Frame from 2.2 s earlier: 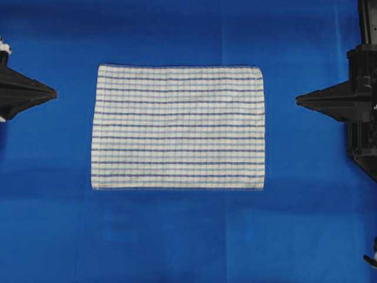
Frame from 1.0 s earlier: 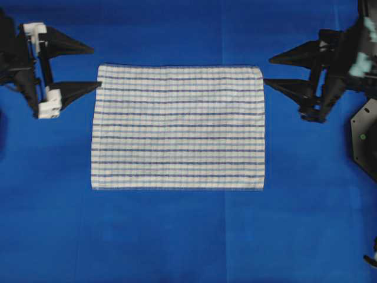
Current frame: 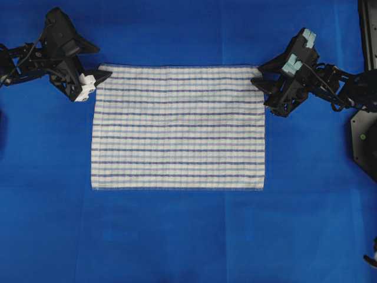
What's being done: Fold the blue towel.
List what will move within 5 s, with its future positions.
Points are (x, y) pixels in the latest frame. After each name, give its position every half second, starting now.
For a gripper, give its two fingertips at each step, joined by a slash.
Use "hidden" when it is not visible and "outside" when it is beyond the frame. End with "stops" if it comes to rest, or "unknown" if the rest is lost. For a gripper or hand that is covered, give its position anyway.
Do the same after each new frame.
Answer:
blue-striped white towel: (178, 128) (178, 128) (178, 127) (178, 124) (178, 132) (178, 140) (178, 151) (178, 154) stops
robot's left gripper: (96, 48)/(111, 75) (100, 60)/(104, 68) (102, 62)/(104, 67) (100, 56)/(102, 60) (100, 63)/(102, 67) (97, 99)/(98, 104) (92, 129)/(92, 135) (95, 153)/(95, 158) (100, 150)/(97, 172) (98, 140)/(94, 174) (102, 105)/(102, 138)
robot's right gripper: (249, 85)/(265, 63) (251, 81)/(263, 64) (254, 76)/(259, 70) (257, 68)/(261, 61) (256, 77)/(260, 70) (259, 107)/(262, 99) (260, 144)/(262, 136) (262, 170)/(262, 162) (258, 178)/(259, 169) (255, 192)/(256, 157) (253, 147)/(260, 114)

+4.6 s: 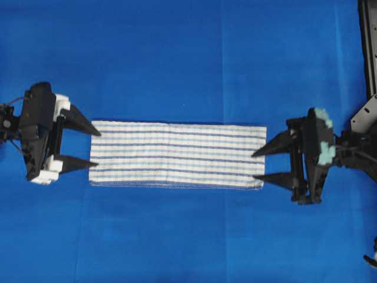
blue-striped white towel: (178, 154) (178, 154) (177, 153) (177, 152) (177, 147) (178, 135) (183, 118) (195, 109) (209, 103) (222, 100) (211, 108)
robot's left gripper: (99, 133)/(95, 167) (102, 102)/(103, 135) (102, 106)/(106, 135) (105, 120)/(106, 127) (104, 125)/(104, 128) (96, 124)/(96, 128) (130, 144)/(130, 148) (191, 157)/(191, 161) (230, 166)/(230, 170) (236, 171)/(236, 174) (215, 176)/(215, 179)
robot's right gripper: (254, 187)/(255, 151) (252, 142)/(260, 109) (250, 143)/(261, 113) (254, 132)/(257, 124) (253, 132)/(255, 123) (263, 132)/(264, 123) (242, 87)/(245, 78) (216, 38)/(221, 30) (217, 14)/(223, 6) (213, 20)/(219, 13) (197, 29)/(202, 22)

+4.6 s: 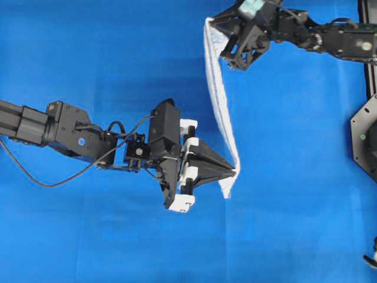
blue-striped white towel: (220, 103) (209, 109) (198, 115) (187, 121) (184, 119) (184, 119) (184, 119) (184, 119) (184, 118) (184, 116) (183, 114)
robot's left gripper: (234, 171)/(234, 174) (209, 177)/(209, 180) (185, 176)/(185, 180) (175, 164)/(178, 199) (150, 133)/(152, 171) (153, 50)/(162, 90) (159, 24)/(173, 60) (160, 10)/(177, 40) (164, 20)/(180, 47) (173, 39)/(175, 42) (170, 38)/(172, 42)
robot's right gripper: (210, 24)/(215, 17) (194, 30)/(199, 23) (176, 37)/(181, 30) (162, 58)/(177, 29) (169, 42)/(184, 8) (208, 51)/(225, 18) (211, 51)/(228, 19) (206, 48)/(225, 21) (204, 55)/(222, 29) (209, 48)/(215, 40) (205, 46)/(211, 37)

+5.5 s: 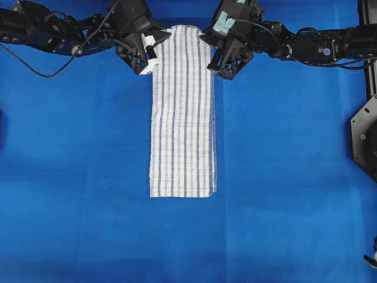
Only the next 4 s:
blue-striped white towel: (183, 113) (183, 121) (183, 141) (183, 149) (183, 154) stops
robot's left gripper: (169, 31)/(171, 35) (168, 52)/(170, 56) (170, 110)/(170, 115) (168, 156)/(167, 161) (167, 173)/(166, 178) (168, 169)/(164, 200) (155, 165)/(150, 199) (116, 140)/(109, 176) unknown
robot's right gripper: (201, 39)/(207, 30) (204, 60)/(209, 51) (205, 103)/(210, 92) (207, 150)/(212, 139) (206, 165)/(211, 153) (205, 176)/(210, 163) (211, 194)/(219, 157) (257, 165)/(262, 124) unknown

